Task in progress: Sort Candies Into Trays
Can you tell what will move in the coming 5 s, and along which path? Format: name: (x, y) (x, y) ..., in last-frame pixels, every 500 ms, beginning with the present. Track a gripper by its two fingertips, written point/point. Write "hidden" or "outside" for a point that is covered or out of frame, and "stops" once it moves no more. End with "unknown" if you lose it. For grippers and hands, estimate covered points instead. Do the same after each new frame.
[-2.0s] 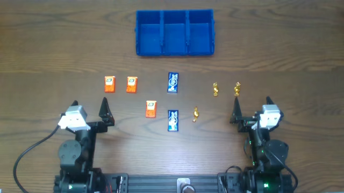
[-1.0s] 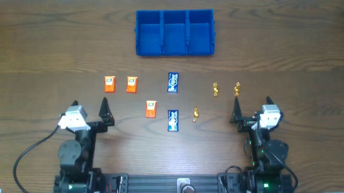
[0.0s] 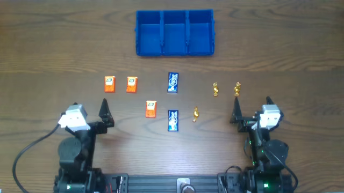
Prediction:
orange Tic Tac box: (110, 84) (110, 84) (110, 85) hidden hidden hidden (150, 44) stops
robot's left gripper: (79, 98)/(107, 97) (96, 62)/(122, 63) (102, 81)/(123, 81) (108, 81)/(118, 81) (113, 68)/(121, 68) (152, 25)/(161, 25) (142, 27)/(163, 27) (122, 78)/(144, 78) (126, 85)/(146, 85) (130, 86)/(138, 86) (142, 33)/(151, 34)

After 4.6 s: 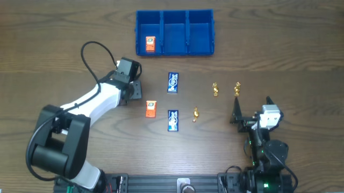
orange Tic Tac box: (151, 109) (151, 109) (151, 109) (151, 109) hidden hidden hidden hidden (157, 42) stops
robot's left gripper: (131, 86)/(139, 86) (144, 16)/(154, 16) (145, 28)/(157, 28) (134, 44)/(162, 46) (144, 105)/(166, 106) (149, 108)/(163, 108) (153, 79)/(162, 79) (145, 22)/(154, 21) (133, 19)/(155, 17) (70, 51)/(105, 53) (79, 96)/(108, 96)

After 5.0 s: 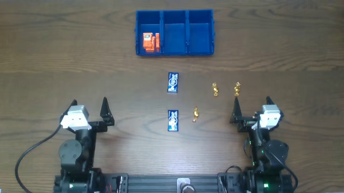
blue Eclipse mint tin: (173, 121) (173, 121) (173, 121) (173, 121) (173, 121) (174, 121) (174, 121) hidden hidden hidden (172, 38)
robot's right gripper: (237, 98)/(266, 97) (238, 97)/(267, 96) (225, 91)/(252, 83) (166, 108)/(192, 103) (163, 122)/(186, 119) (168, 119)/(180, 118) (171, 107)/(179, 106) (172, 10)/(181, 10) (172, 19)/(180, 19) (160, 24)/(184, 22) (163, 82)/(183, 82)

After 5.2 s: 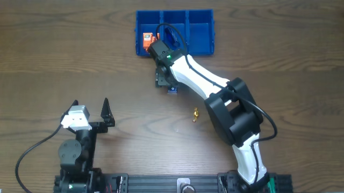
blue Eclipse mint tin: (172, 38) (172, 38) (172, 38) (178, 39) (182, 40) stops
blue Eclipse mint tin: (173, 83) (174, 84) hidden (170, 41) stops
gold-wrapped candy: (196, 114) (196, 114) (196, 114) (196, 114) (196, 114) (196, 114) hidden hidden hidden hidden (193, 37)
robot's right gripper: (164, 82)/(183, 83) (172, 84)/(179, 85) (175, 7)/(184, 7) (165, 20)/(185, 19) (181, 28)/(212, 27) (184, 110)/(209, 111) (187, 114)/(205, 114) (193, 114)/(199, 114) (198, 44)/(203, 45) (202, 22)/(207, 22) (200, 26)/(225, 26)

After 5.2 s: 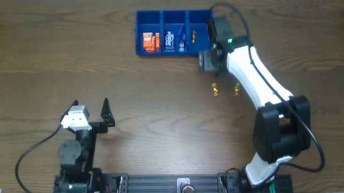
gold-wrapped candy: (216, 89) (216, 89) hidden hidden (197, 35) stops
gold-wrapped candy: (237, 89) (237, 89) (237, 89) (237, 89) (237, 89) (237, 89) (237, 89) hidden hidden (216, 40) hidden
robot's right gripper: (204, 63)/(227, 62) (206, 88)/(226, 88) (213, 90)/(219, 90) (205, 33)/(210, 33) (200, 24)/(207, 24) (230, 37)/(249, 37) (231, 87)/(247, 90) (233, 89)/(243, 91) (235, 89)/(240, 90) (213, 43)/(217, 43) (202, 22)/(206, 22)

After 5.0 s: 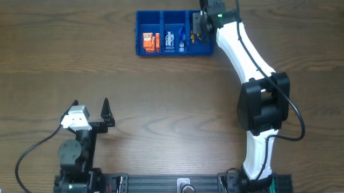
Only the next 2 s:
robot's right gripper: (202, 22)/(206, 22) (208, 16)/(236, 15) (229, 101)/(258, 96) stops

